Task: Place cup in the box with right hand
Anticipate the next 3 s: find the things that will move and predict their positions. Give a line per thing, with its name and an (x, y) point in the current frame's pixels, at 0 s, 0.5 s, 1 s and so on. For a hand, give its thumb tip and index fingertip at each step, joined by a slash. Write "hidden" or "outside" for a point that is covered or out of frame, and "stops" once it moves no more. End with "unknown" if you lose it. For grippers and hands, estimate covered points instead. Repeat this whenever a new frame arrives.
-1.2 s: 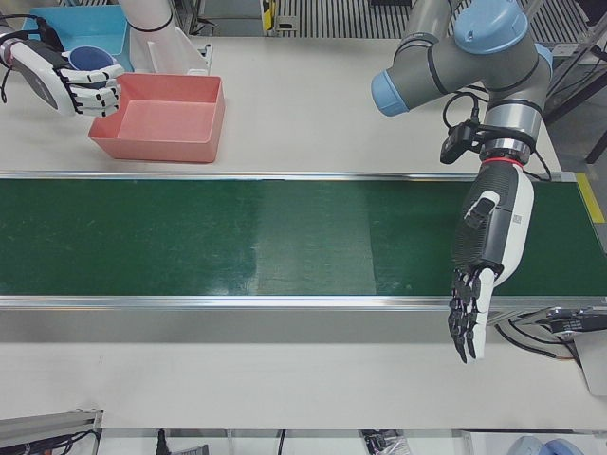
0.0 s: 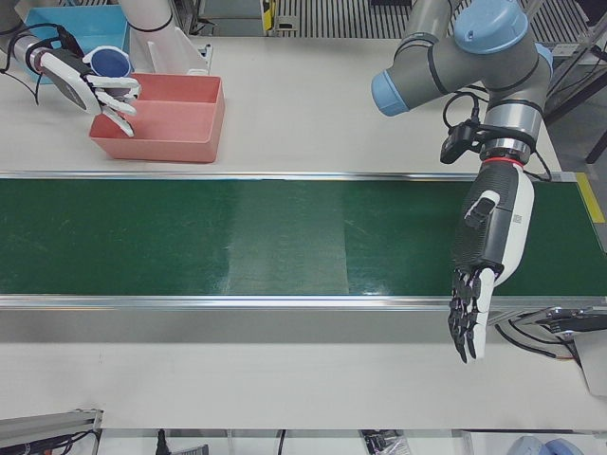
blue cup: (111, 69) (137, 95) (163, 122) (176, 119) (179, 109) (179, 104) (179, 101)
left robot hand: (124, 54)/(139, 85) (123, 44)/(139, 84) (121, 34)/(139, 83) outside outside outside outside

